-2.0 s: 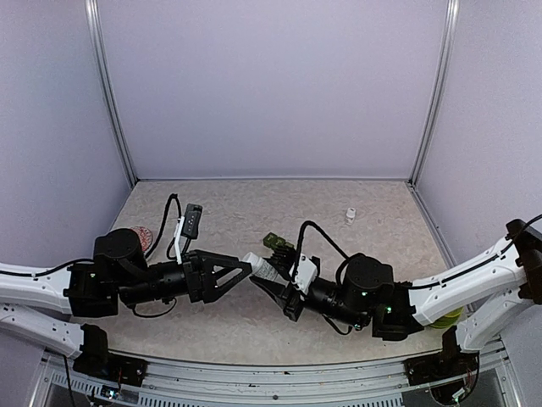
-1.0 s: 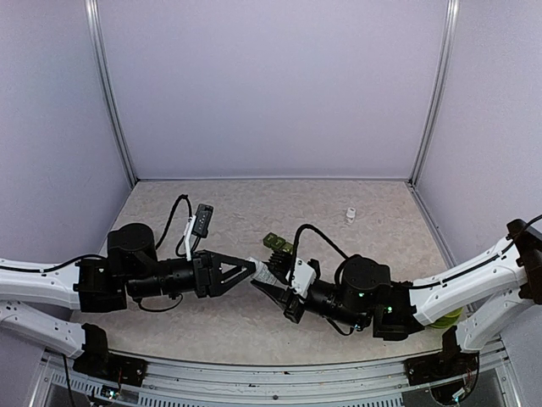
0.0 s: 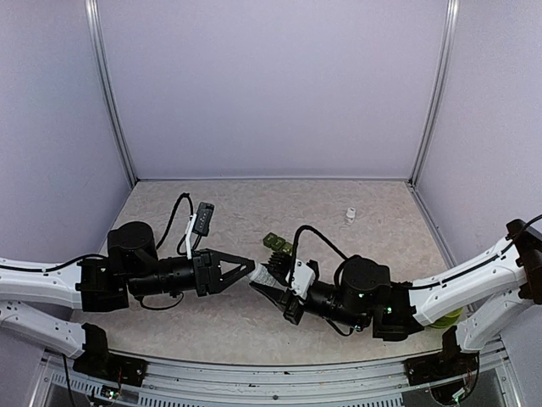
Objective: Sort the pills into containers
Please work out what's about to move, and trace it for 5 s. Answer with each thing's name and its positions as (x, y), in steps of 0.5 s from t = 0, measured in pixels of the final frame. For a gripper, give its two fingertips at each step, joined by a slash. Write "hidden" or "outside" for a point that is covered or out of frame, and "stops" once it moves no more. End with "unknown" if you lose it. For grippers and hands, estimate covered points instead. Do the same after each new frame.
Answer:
white pill bottle: (263, 274) (262, 273) (260, 271) (256, 270) (241, 264) (220, 252) (207, 244) (202, 241) hidden (202, 241) hidden
robot's left gripper: (249, 263)/(254, 265) (250, 262)/(253, 263) (250, 259)/(252, 262) (250, 263)/(252, 267) (228, 249)/(233, 251) (210, 244)/(217, 245) (196, 233)/(204, 234) (196, 235)/(204, 236) (191, 233)/(210, 234) (194, 215)/(222, 216) (219, 230)/(246, 231)
robot's right gripper: (252, 283)/(259, 269) (252, 281)/(259, 268) (247, 285)/(254, 272) (242, 293)/(253, 267) (247, 301)/(266, 263) (291, 277)/(319, 247) (317, 269)/(348, 246) (322, 269)/(353, 248) (315, 269)/(348, 249) (296, 259)/(327, 238) (282, 233)/(309, 225)

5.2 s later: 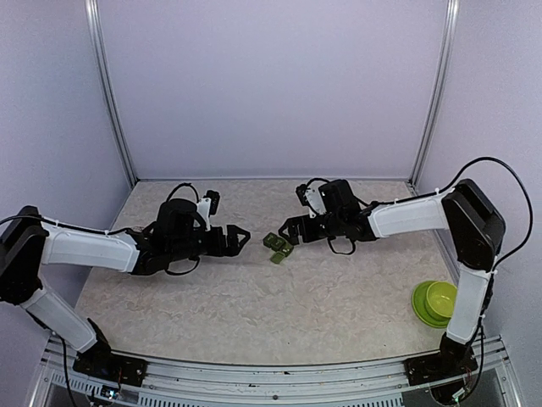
green pill organizer: (278, 247) (277, 247) (266, 249) (261, 250) (261, 251) (262, 253) (275, 265) (285, 279) stops
robot's left gripper: (221, 234)/(248, 235) (224, 241)/(251, 239) (221, 240)/(247, 237) (232, 233)/(257, 230) (255, 241)/(277, 242) (268, 245)/(289, 248) (292, 259)/(307, 267) (303, 273)/(315, 285) (305, 239)/(317, 251) (256, 267)/(272, 275) (252, 266)/(268, 269)
robot's right gripper: (279, 233)/(304, 228) (269, 243)/(290, 240) (262, 263)/(281, 256) (265, 282)/(283, 272) (307, 260)/(328, 249) (323, 256)/(346, 245) (322, 261)/(345, 250) (327, 257)/(351, 247) (333, 258)/(356, 248) (317, 277)/(337, 270) (291, 277)/(309, 272)

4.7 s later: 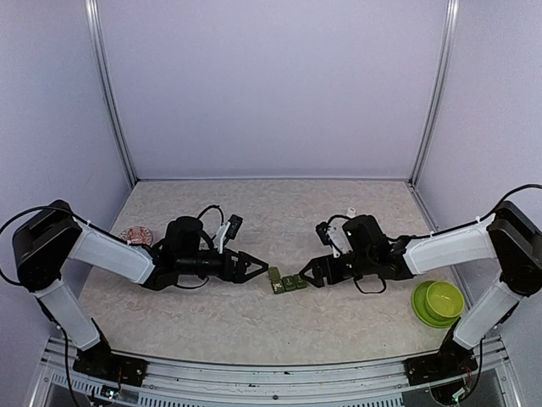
robot's left gripper: (251, 263)/(267, 267) (253, 268)/(270, 270) (259, 267)/(275, 268) (261, 267)/(276, 269) (262, 266)/(278, 268) (261, 268)/(278, 269) (268, 267)/(283, 268) (270, 273)/(282, 274) (271, 267)/(283, 268) (277, 279)/(288, 283) (279, 288)/(290, 293)
robot's right gripper: (300, 275)/(321, 269) (290, 279)/(306, 275) (291, 277)/(303, 275) (292, 277)/(303, 275) stops

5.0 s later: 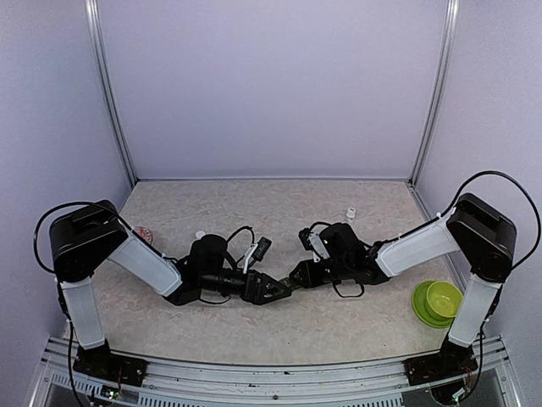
green pill organizer: (286, 287) (286, 287) (286, 287) (286, 287) (284, 288) (278, 293) (274, 296) (274, 296) (274, 296) (273, 298) (278, 298)
robot's left gripper: (279, 288)/(290, 293) (280, 291)/(291, 296) (283, 292)/(295, 297) (283, 291)/(295, 297) (273, 278)/(288, 283) (249, 277)/(266, 282) (237, 289)/(253, 293) (228, 290)/(243, 294) (222, 288)/(236, 292) stops
robot's right gripper: (290, 278)/(299, 276) (290, 278)/(299, 276) (290, 278)/(299, 276) (290, 278)/(299, 276) (289, 279)/(299, 276) (279, 292)/(292, 288) (281, 299)/(300, 283) (281, 310)/(289, 280) (280, 313)/(281, 284) (278, 311)/(278, 292) (278, 309)/(278, 295)

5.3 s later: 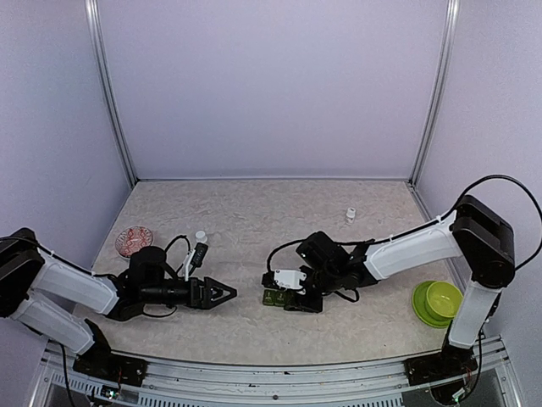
green pill organizer: (281, 298) (274, 291) (267, 293) (266, 293) (265, 293) (265, 288) (264, 282) stops
robot's left gripper: (222, 291)/(235, 292) (244, 286)/(257, 282) (257, 294)/(268, 289) (264, 295)/(270, 290) (265, 297)/(269, 294) (267, 295)/(269, 293) (263, 290)/(265, 287) stops
robot's right gripper: (286, 308)/(287, 295) (277, 304)/(279, 288) (273, 303)/(276, 287) (272, 302)/(275, 286) (271, 304)/(275, 287) (270, 309)/(277, 280) (281, 313)/(291, 275) (274, 304)/(282, 271) (274, 300)/(279, 274) (274, 295)/(277, 280) (271, 303)/(277, 274)

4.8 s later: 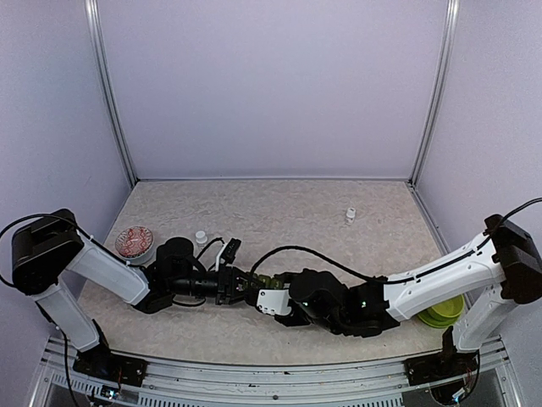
robot's right gripper: (272, 301)/(276, 277) (272, 295)/(280, 266) (273, 296)/(283, 262) (277, 310)/(283, 276) (276, 298)/(285, 265) (274, 288)/(287, 252) (275, 310)/(282, 273) (278, 309)/(283, 280) (278, 302)/(282, 284) (277, 306)/(282, 283) (278, 301)/(284, 277)

